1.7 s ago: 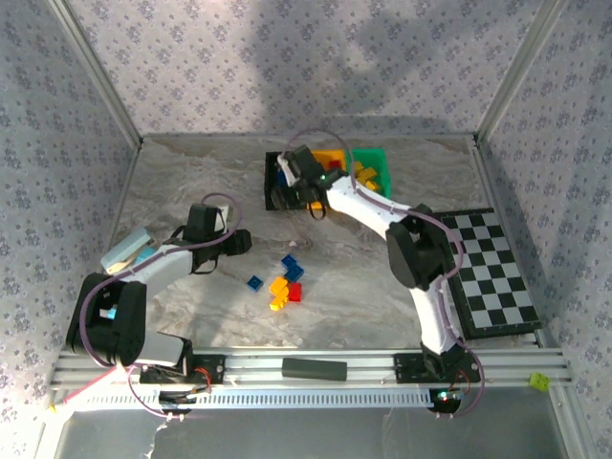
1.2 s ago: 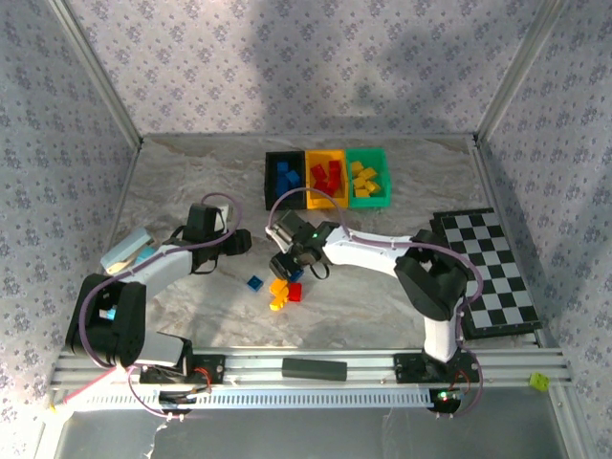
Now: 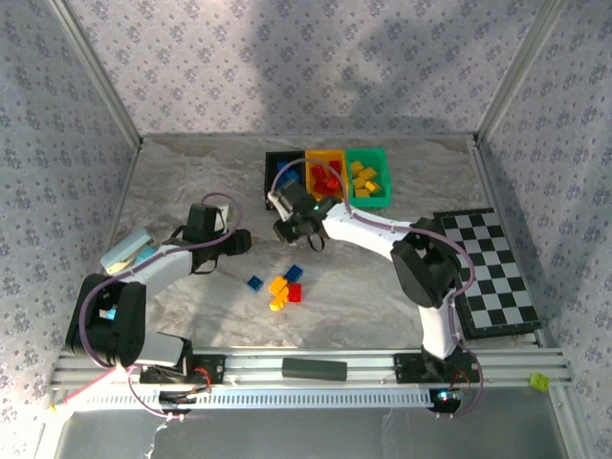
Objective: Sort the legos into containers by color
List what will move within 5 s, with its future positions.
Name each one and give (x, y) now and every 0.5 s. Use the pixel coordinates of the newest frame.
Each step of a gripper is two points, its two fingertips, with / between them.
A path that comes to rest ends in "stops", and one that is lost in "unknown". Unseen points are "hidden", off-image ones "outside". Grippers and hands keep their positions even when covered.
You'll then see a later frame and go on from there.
square blue lego brick: (254, 283) (254, 283) (254, 283) (254, 283) (254, 283) hidden (252, 281) hidden (295, 183) stops
robot's left gripper: (230, 241)/(247, 239) (230, 241)/(247, 239) (231, 241)/(248, 239) (234, 250)/(251, 248) (242, 280)/(262, 282) (248, 282)/(261, 285) (257, 255)/(267, 257) (280, 193)/(289, 195) (278, 178)/(297, 183) (254, 202)/(275, 206) (241, 230)/(263, 234)
robot's right gripper: (282, 231)/(290, 226) (290, 184)/(307, 178) (296, 200)/(314, 193) (337, 238)/(356, 231) (349, 244)/(368, 238) (348, 244)/(366, 239) (348, 243)/(366, 238) (347, 243)/(366, 238) (335, 248)/(352, 242) (304, 265)/(319, 258) (290, 276)/(307, 268)

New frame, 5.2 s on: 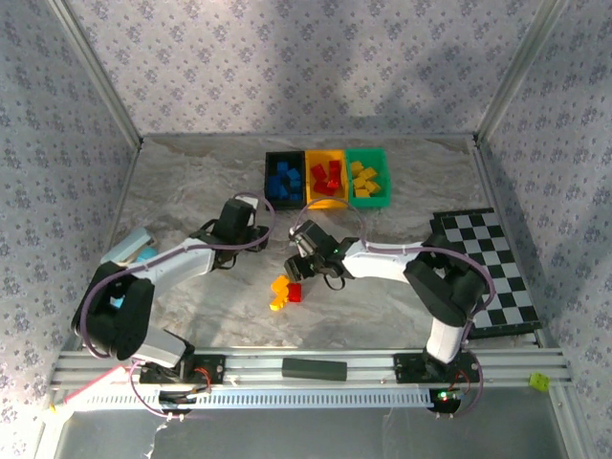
robot's right gripper: (292, 268)/(309, 260) (308, 255)/(327, 249) (303, 252)/(325, 252) (295, 246)/(315, 247) (296, 253)/(311, 250) (296, 247)/(304, 244) (285, 174)/(296, 172) (284, 208)/(300, 203) (287, 271)/(304, 264) (288, 292)/(306, 286) (286, 292)/(300, 288)

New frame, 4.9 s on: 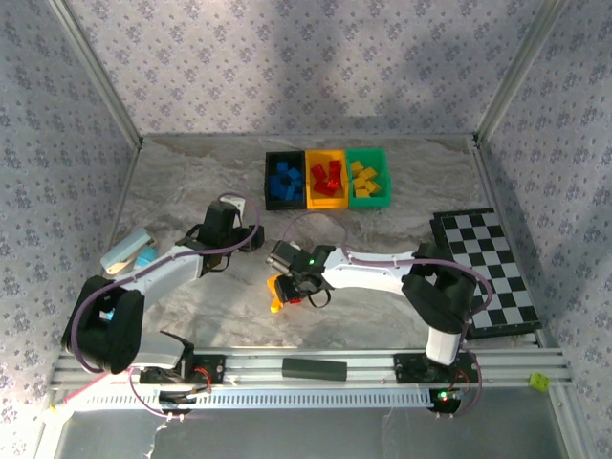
red lego brick: (295, 295) (308, 292) hidden hidden (323, 183) hidden (322, 184) stops
long yellow lego brick: (278, 301) (289, 300) (291, 299) (291, 299) (291, 299) (291, 299) (291, 299) hidden hidden hidden (294, 281)
robot's right gripper: (285, 293)/(301, 287) (302, 289)/(313, 286) (306, 225)/(318, 223) (310, 178)/(321, 177) (316, 171)/(331, 170) (301, 227)/(317, 222) (281, 291)/(297, 283) (285, 305)/(302, 298) (284, 304)/(299, 298) (290, 300)/(300, 296) (308, 283)/(321, 280)

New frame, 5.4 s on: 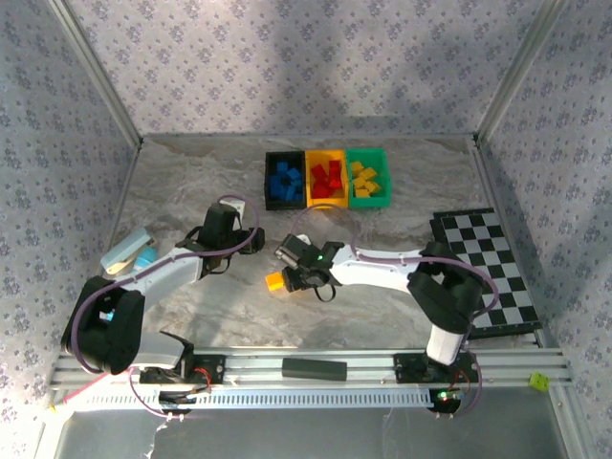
robot's left gripper: (240, 234)/(260, 235) (240, 234)/(260, 235) (240, 234)/(260, 235) (240, 234)/(260, 235) (240, 234)/(260, 235) (246, 244)/(266, 246) (255, 273)/(277, 279) (264, 278)/(286, 287) (273, 276)/(285, 281) (286, 257)/(297, 261) (326, 208)/(337, 212)
robot's right gripper: (292, 280)/(309, 274) (291, 281)/(302, 276) (312, 244)/(323, 242) (361, 182)/(372, 182) (365, 170)/(376, 170) (358, 176)/(374, 177) (352, 215)/(369, 212) (362, 234)/(378, 231) (361, 237)/(377, 234) (361, 241)/(377, 238) (378, 238)/(394, 238)

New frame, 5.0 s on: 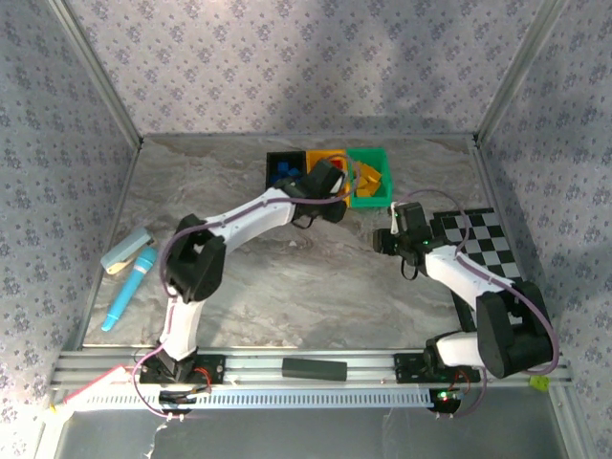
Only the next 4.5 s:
square yellow lego brick: hidden hidden hidden (423, 275) hidden hidden hidden (373, 184) stops
robot's left gripper: (327, 207)/(338, 211) (361, 169)/(380, 176) (333, 189)/(353, 196) (227, 221)/(249, 220) (207, 228)/(228, 224) (203, 231)/(224, 228) (197, 235)/(220, 230) (165, 247)/(196, 237) (155, 245)/(189, 236) (174, 227)/(206, 224)
robot's right gripper: (378, 238)/(394, 238) (379, 237)/(395, 238) (393, 233)/(410, 236) (413, 260)/(432, 269) (419, 271)/(440, 284) (421, 264)/(433, 270) (398, 208)/(408, 212) (364, 175)/(383, 178) (407, 200)/(440, 202) (414, 230)/(448, 231)

